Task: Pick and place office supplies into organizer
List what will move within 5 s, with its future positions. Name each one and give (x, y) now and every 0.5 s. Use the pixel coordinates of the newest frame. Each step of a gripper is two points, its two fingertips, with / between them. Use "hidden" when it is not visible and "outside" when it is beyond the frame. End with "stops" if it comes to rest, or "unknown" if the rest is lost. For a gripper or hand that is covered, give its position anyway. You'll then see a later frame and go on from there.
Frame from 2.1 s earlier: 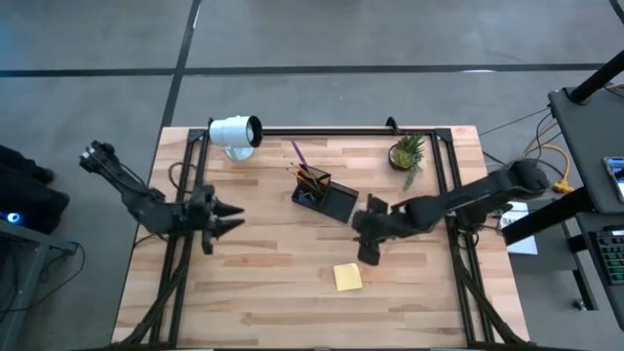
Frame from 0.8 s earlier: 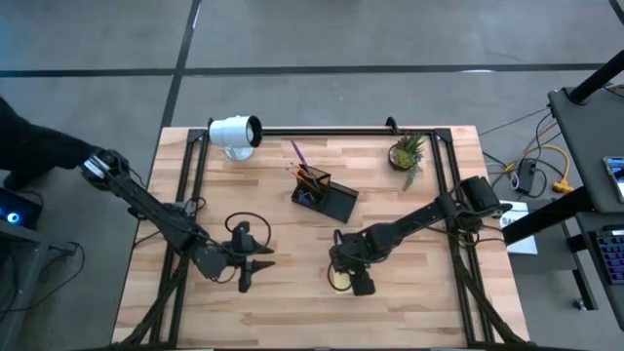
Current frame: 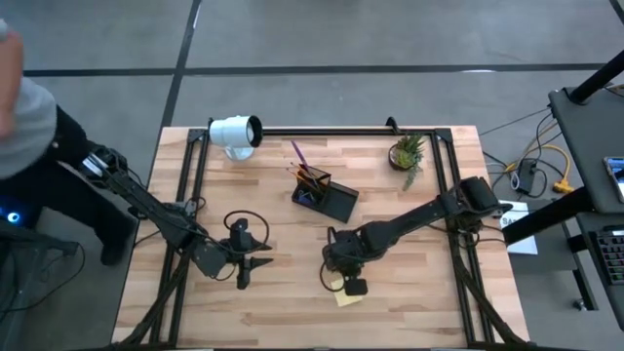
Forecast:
yellow sticky note pad: (346, 291) (345, 292) (345, 292) (344, 291) (343, 288) (344, 279) (342, 276) hidden hidden (336, 288) (336, 288)
robot's left gripper: (271, 250)/(272, 260) (287, 264)/(286, 273) (326, 268)/(325, 277) (332, 278)/(331, 286) (339, 282)/(338, 291) (338, 285)/(336, 294) (335, 278)/(334, 287) (327, 276)/(327, 285) (329, 274)/(328, 283) stops
robot's right gripper: (342, 274)/(342, 273) (362, 296)/(362, 296) (358, 305)/(356, 295) (354, 300)/(352, 288) (348, 294)/(346, 282) (342, 283)/(340, 271) (344, 286)/(345, 273) (343, 280)/(347, 268) (337, 280)/(339, 268) (350, 298)/(349, 285) (348, 294)/(348, 281)

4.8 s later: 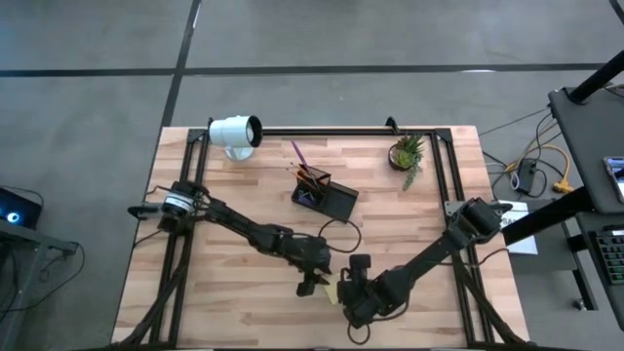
yellow sticky note pad: (336, 288) (336, 288) (336, 288) (328, 260) (331, 218) (337, 201) hidden hidden (337, 204) stops
robot's left gripper: (333, 275)/(331, 283) (334, 280)/(332, 288) (335, 285)/(332, 293) (337, 273)/(337, 274) (338, 201)/(338, 201) (336, 194)/(336, 194) (339, 195)/(339, 196) (339, 198)/(338, 209) (317, 219)/(318, 233) (289, 229)/(289, 244) (272, 267)/(263, 280)
robot's right gripper: (347, 292)/(347, 279) (351, 300)/(349, 287) (347, 292)/(346, 280) (347, 274)/(348, 261) (369, 246)/(378, 236) (371, 243)/(381, 234) (369, 241)/(380, 234) (369, 244)/(379, 236) (358, 255)/(367, 246) (343, 247)/(350, 235) (348, 232)/(355, 219)

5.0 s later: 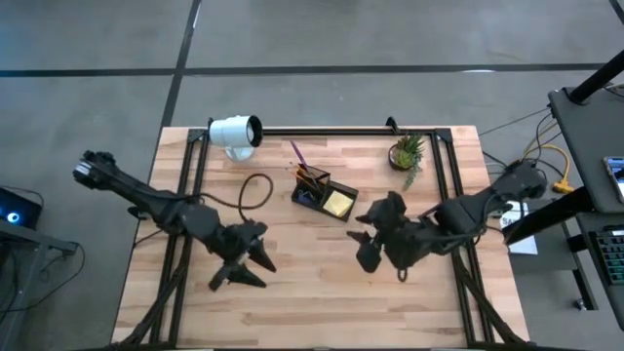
robot's left gripper: (272, 267)/(263, 280) (237, 246)/(224, 258) (213, 218)/(202, 231) (211, 214)/(201, 227) (216, 198)/(210, 211) (216, 188)/(212, 201) (233, 199)/(230, 213) (238, 201)/(236, 215) (239, 202)/(237, 215) (238, 186)/(238, 198) (236, 175)/(238, 186)
robot's right gripper: (348, 232)/(355, 219) (321, 211)/(327, 200) (313, 176)/(319, 169) (341, 173)/(343, 166) (379, 184)/(378, 176) (408, 188)/(406, 178) (408, 190)/(406, 180) (405, 192)/(404, 181) (404, 193)/(402, 182) (404, 193)/(403, 181) (397, 198)/(396, 188)

